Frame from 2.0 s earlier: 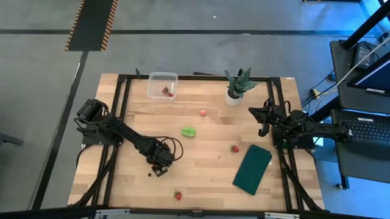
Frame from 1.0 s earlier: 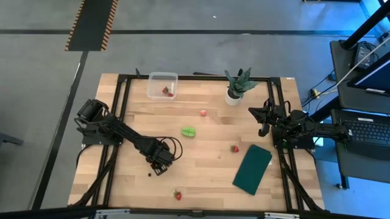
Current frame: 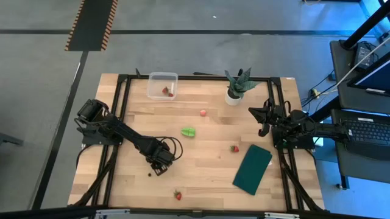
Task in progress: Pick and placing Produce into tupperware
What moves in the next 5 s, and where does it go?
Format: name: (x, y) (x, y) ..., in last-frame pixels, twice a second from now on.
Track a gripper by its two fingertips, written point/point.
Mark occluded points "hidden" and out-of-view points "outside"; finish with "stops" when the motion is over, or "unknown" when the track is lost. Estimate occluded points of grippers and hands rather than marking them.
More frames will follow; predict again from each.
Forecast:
robot's left gripper: (153, 160)/(156, 164) (160, 158)/(163, 162) (169, 123)/(172, 129) (172, 77)/(176, 83) (159, 62)/(164, 67) (161, 79)/(165, 83) (155, 92)/(159, 95) (156, 91)/(160, 95) (166, 79)/(171, 84) (171, 93)/(172, 101) (173, 133)/(170, 141)

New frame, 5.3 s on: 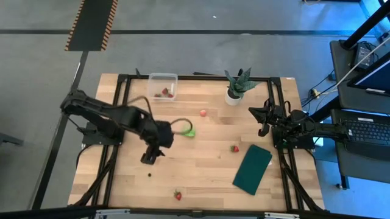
robot's left gripper: (167, 147)/(164, 155) (159, 155)/(156, 162) (155, 163)/(156, 170) (146, 172)/(150, 178) (145, 174)/(151, 178) (144, 173)/(150, 177) (147, 171)/(152, 175) (147, 173)/(152, 177) (149, 173)/(152, 175) (150, 174)/(151, 175) (160, 168)/(161, 169)

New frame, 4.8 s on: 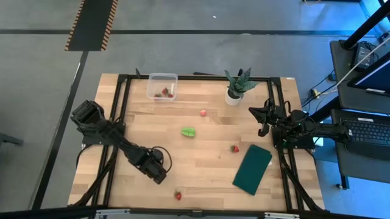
robot's left gripper: (153, 172)/(154, 173) (169, 145)/(170, 146) (172, 93)/(173, 94) (159, 66)/(160, 67) (165, 75)/(166, 76) (167, 86)/(168, 87) (166, 86)/(169, 88) (173, 72)/(176, 75) (178, 87)/(180, 92) (184, 130)/(182, 144) (184, 157)/(181, 170)

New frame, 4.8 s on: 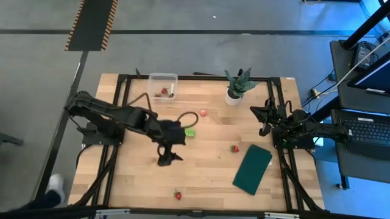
robot's left gripper: (185, 145)/(182, 159) (180, 173)/(175, 186) (183, 181)/(176, 192) (185, 184)/(177, 194) (182, 190)/(173, 199) (184, 191)/(175, 200) (183, 190)/(175, 199) (182, 192)/(174, 201) (181, 191)/(174, 200) (180, 192)/(176, 198) (180, 192)/(176, 197)

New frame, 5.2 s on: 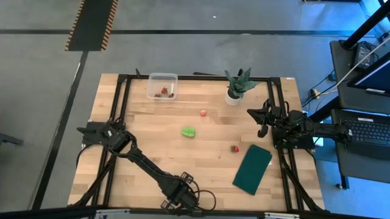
red strawberry: hidden hidden hidden hidden (169, 83) hidden hidden hidden hidden hidden (165, 90)
robot's left gripper: (180, 192)/(176, 197) (180, 191)/(178, 197) (180, 188)/(179, 194) (187, 161)/(187, 167) (178, 102)/(182, 108) (163, 60)/(168, 65) (155, 61)/(159, 66) (160, 82)/(164, 86) (162, 88)/(166, 92) (162, 87)/(166, 92) (166, 72)/(171, 77)

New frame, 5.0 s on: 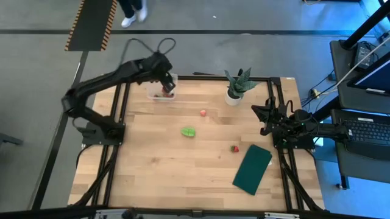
robot's left gripper: (166, 72)/(171, 77) (182, 81)/(183, 91) (202, 116)/(199, 133) (195, 127)/(193, 142) (190, 123)/(189, 137) (189, 124)/(188, 138) (189, 127)/(188, 140) (189, 126)/(189, 138) (190, 127)/(189, 139) (190, 127)/(189, 136) (189, 127)/(189, 135)

